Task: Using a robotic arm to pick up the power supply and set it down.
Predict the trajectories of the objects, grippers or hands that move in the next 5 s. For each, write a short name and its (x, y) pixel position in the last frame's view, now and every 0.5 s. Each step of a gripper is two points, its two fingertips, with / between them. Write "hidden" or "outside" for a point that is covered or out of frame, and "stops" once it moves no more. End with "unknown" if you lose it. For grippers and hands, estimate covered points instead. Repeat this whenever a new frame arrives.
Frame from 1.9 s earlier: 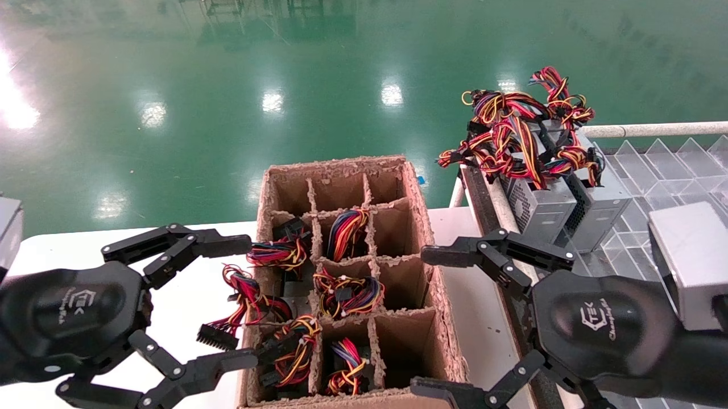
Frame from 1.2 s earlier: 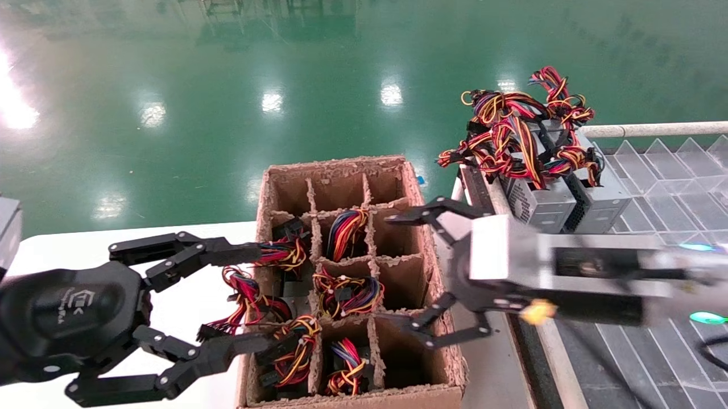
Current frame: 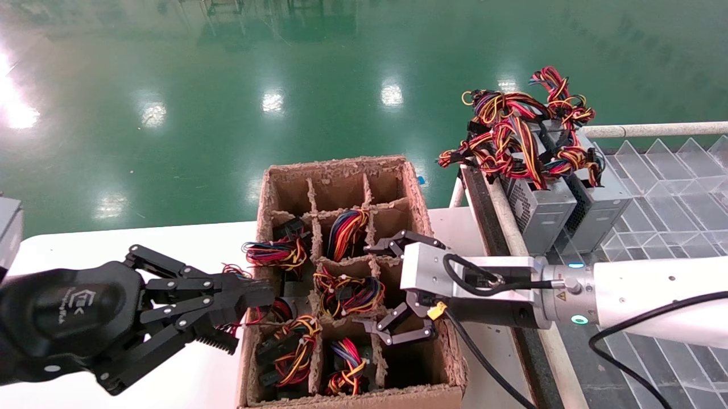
grey power supply with coloured cables: (348, 302) (347, 301) (347, 301) (355, 276) (379, 243) (467, 181) (530, 178) (576, 212) (571, 225) (556, 232) (554, 238)
robot's right gripper: (372, 327)/(379, 271) (367, 319)/(374, 277) (366, 309)/(369, 291) (368, 278)/(370, 274) (400, 182)/(401, 179) (494, 69)/(495, 64) (594, 87)/(596, 83) (629, 125)/(631, 121) (600, 140)/(602, 137) (566, 164)/(567, 161) (556, 181)/(559, 173)

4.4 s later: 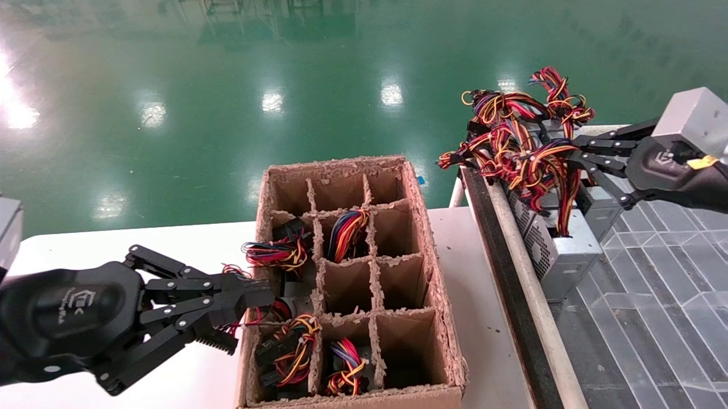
grey power supply with coloured cables: (556, 231) (555, 236) (552, 247) stops
robot's left gripper: (275, 295)/(274, 289) (275, 295)/(274, 289) (275, 295)/(274, 289) (275, 295)/(274, 289) (275, 295)/(274, 289) (275, 295)/(274, 289) (275, 300)/(274, 284) (271, 322)/(268, 266) (261, 346)/(256, 251) (255, 356)/(251, 246) (254, 356)/(250, 245)
robot's right gripper: (569, 161)/(571, 158) (557, 176)/(560, 170) (560, 212)/(569, 190) (574, 250)/(590, 205) (560, 237)/(580, 176) (525, 267)/(540, 200) (489, 304)/(500, 230) (461, 346)/(467, 259) (443, 388)/(444, 284) stops

